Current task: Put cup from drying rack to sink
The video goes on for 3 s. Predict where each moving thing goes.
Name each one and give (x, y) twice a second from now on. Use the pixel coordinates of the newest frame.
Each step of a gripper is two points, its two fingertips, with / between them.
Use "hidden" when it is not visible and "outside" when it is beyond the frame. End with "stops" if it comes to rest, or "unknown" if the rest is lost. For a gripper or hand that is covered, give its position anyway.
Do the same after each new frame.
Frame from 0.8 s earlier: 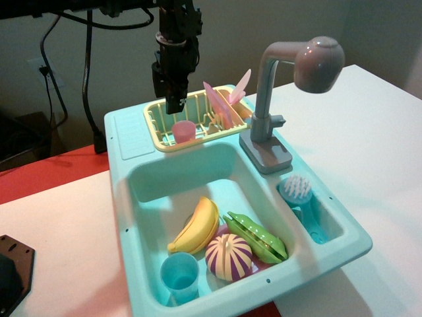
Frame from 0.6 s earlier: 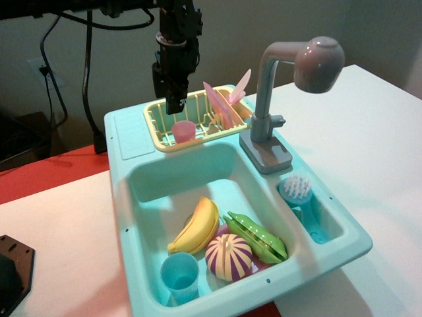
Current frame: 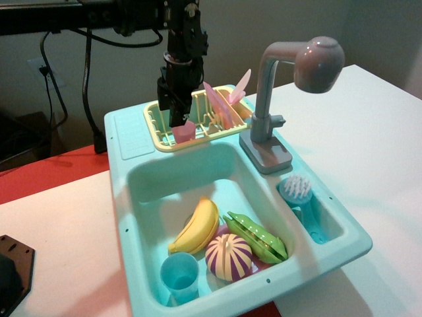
pink plastic cup: (184, 133) (177, 137) (176, 133) (176, 130) (182, 101) (203, 138) (204, 160)
black robot gripper: (177, 125)/(164, 110) (178, 138)/(167, 122) (178, 132)/(169, 120) (177, 127)/(171, 118) (183, 94)/(176, 85) (204, 133)/(197, 121) (203, 157)/(197, 145)

